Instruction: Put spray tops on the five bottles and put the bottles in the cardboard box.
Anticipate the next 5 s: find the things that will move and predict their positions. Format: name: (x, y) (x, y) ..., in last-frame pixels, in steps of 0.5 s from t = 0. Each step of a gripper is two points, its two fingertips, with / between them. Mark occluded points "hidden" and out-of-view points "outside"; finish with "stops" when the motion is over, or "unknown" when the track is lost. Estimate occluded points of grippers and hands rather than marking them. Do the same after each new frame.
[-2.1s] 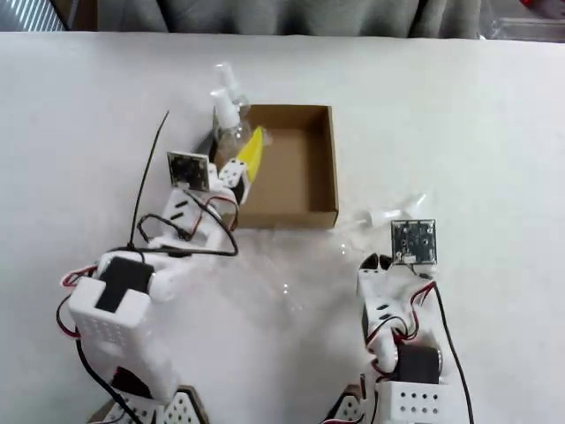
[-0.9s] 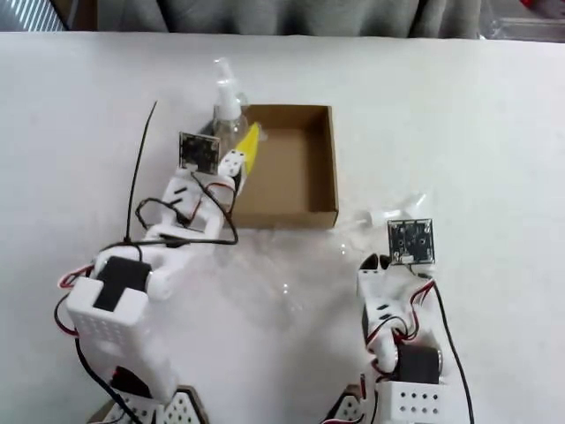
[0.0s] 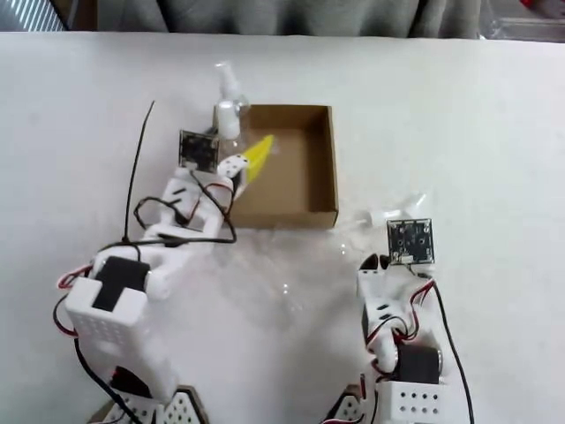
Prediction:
left gripper: (215, 125)/(273, 135) (214, 131)/(269, 141) (208, 157)/(263, 169) (168, 169)/(225, 172) (145, 197)/(208, 198) (140, 227)/(195, 230) (161, 238)/(185, 243) (203, 246)/(207, 260) (238, 269)/(240, 291) (260, 281)/(261, 308) (263, 274)/(264, 305)
right gripper: (375, 254)/(381, 255) (375, 254)/(381, 255) (375, 254)/(381, 255) (375, 254)/(381, 255) (375, 254)/(381, 255) (375, 254)/(381, 255) (375, 254)/(381, 255) (386, 250)/(392, 252) (414, 242)/(420, 244) (430, 237)/(437, 238) (429, 236)/(435, 238)

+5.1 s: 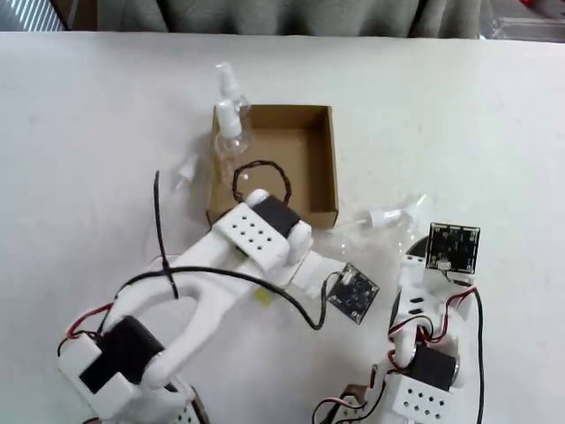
clear plastic bottle: (263, 279) (263, 279) (263, 281) (260, 290) (246, 288) (239, 290) (237, 291) (237, 291) (237, 291) (236, 290) (231, 291)
left gripper: (263, 272)/(265, 304) (259, 272)/(264, 306) (258, 277)/(265, 310) (251, 285)/(259, 316) (232, 279)/(257, 307) (227, 285)/(251, 312) (224, 284)/(256, 318) (225, 282)/(263, 315) (224, 283)/(263, 311) (223, 284)/(258, 307) (220, 286)/(249, 305)

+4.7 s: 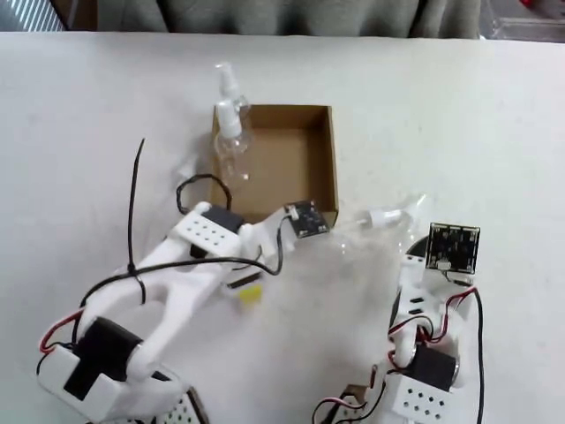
clear plastic bottle: (235, 288) (228, 293) (166, 278) stops
left gripper: (223, 284)/(252, 300) (218, 287)/(247, 307) (155, 264)/(186, 284) stops
right gripper: (429, 236)/(435, 238) (431, 237)/(437, 238) (441, 241)/(448, 243) (447, 223)/(454, 226) (453, 206)/(460, 208) (446, 220)/(454, 223) (431, 221)/(444, 229) (420, 213)/(440, 226) (412, 205)/(435, 221) (405, 205)/(426, 221) (409, 205)/(424, 216)

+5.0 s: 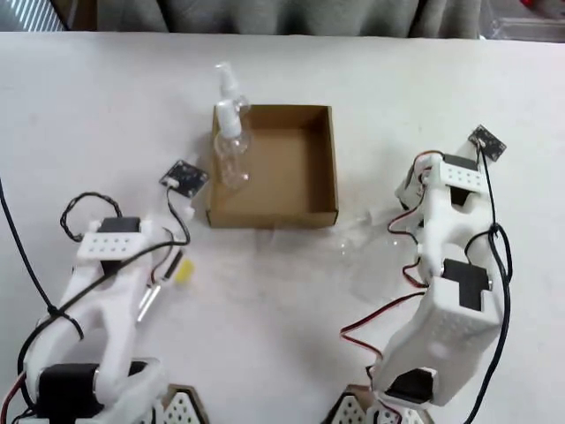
clear plastic bottle: (164, 276) (164, 276) (155, 235) (169, 205) (170, 203) (177, 205) (198, 213) (204, 216) stops
white spray top: (413, 210) (416, 208) (470, 141) (460, 56) (441, 9) (306, 9) (232, 47) (233, 42) (255, 41) (250, 48) (235, 71)
left gripper: (153, 261)/(184, 281) (153, 261)/(184, 281) (139, 212)/(181, 229) (153, 184)/(203, 195) (152, 182)/(205, 193) (156, 183)/(209, 191) (178, 187)/(234, 201) (185, 190)/(240, 208) stops
right gripper: (409, 205)/(424, 216) (411, 202)/(424, 211) (464, 133)/(479, 140) (444, 38)/(475, 45) (404, 0)/(452, 2) (271, 1)/(325, 0) (200, 42)/(253, 33) (206, 35)/(254, 27) (228, 34)/(275, 28) (222, 41)/(268, 36) (210, 67)/(252, 58)

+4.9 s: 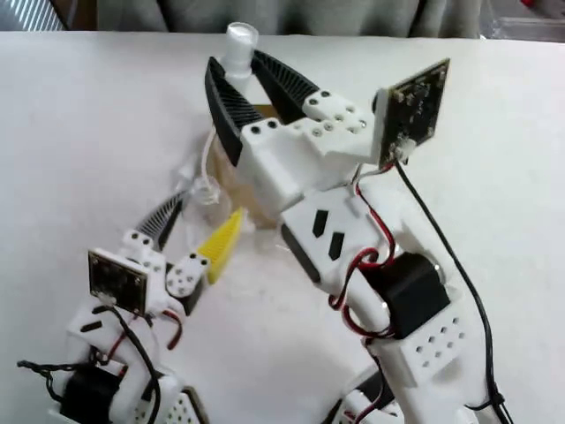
clear plastic bottle: (206, 217) (206, 217) (206, 217) (206, 217) (206, 217) (206, 217) (206, 217) (183, 207) (194, 175) (226, 185) (231, 192)
white spray top: (237, 62) (227, 107) (216, 153) (209, 164) (204, 167) (199, 170) (204, 173) (166, 157) (175, 113) (218, 126) (220, 151)
left gripper: (186, 191)/(243, 208) (186, 191)/(243, 208) (186, 191)/(243, 208) (186, 191)/(243, 208) (186, 191)/(243, 208) (186, 191)/(243, 208) (186, 191)/(243, 208) (156, 177)/(215, 184) (168, 144)/(222, 148) (202, 153)/(258, 165) (204, 161)/(267, 175)
right gripper: (212, 57)/(252, 50) (203, 104)/(248, 87) (194, 150)/(244, 124) (199, 155)/(239, 134) (207, 151)/(233, 137) (216, 146)/(226, 141) (257, 138)/(266, 136) (287, 193)/(295, 191) (222, 251)/(229, 246) (223, 245)/(232, 234) (231, 234)/(239, 223)

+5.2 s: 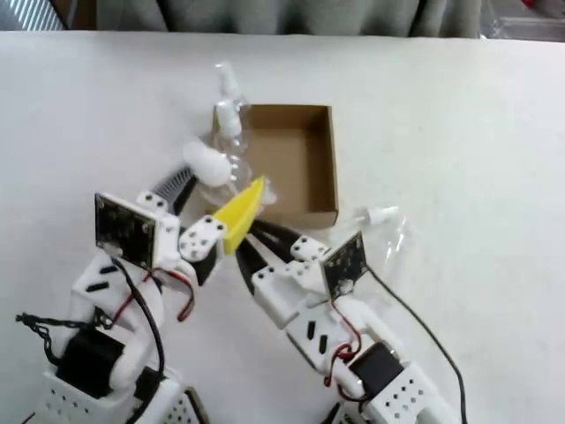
clear plastic bottle: (227, 193) (207, 166) (224, 155) (228, 160) (228, 168) (228, 175) (227, 176) (226, 178) (228, 183) (228, 183) (230, 188)
white spray top: (210, 164) (192, 130) (210, 120) (218, 127) (219, 134) (221, 140) (220, 141) (220, 144) (222, 148) (223, 148) (227, 157)
left gripper: (196, 164)/(264, 177) (183, 135)/(239, 145) (199, 128)/(251, 135) (205, 140)/(255, 146) (207, 148)/(255, 153) (208, 156)/(253, 162) (207, 157)/(252, 162) (207, 160)/(252, 165) (208, 164)/(252, 170) (209, 165)/(256, 173) (209, 173)/(265, 192)
right gripper: (237, 228)/(244, 219) (276, 237)/(283, 234) (343, 241)/(350, 240) (357, 247)/(364, 248) (360, 247)/(367, 248) stops

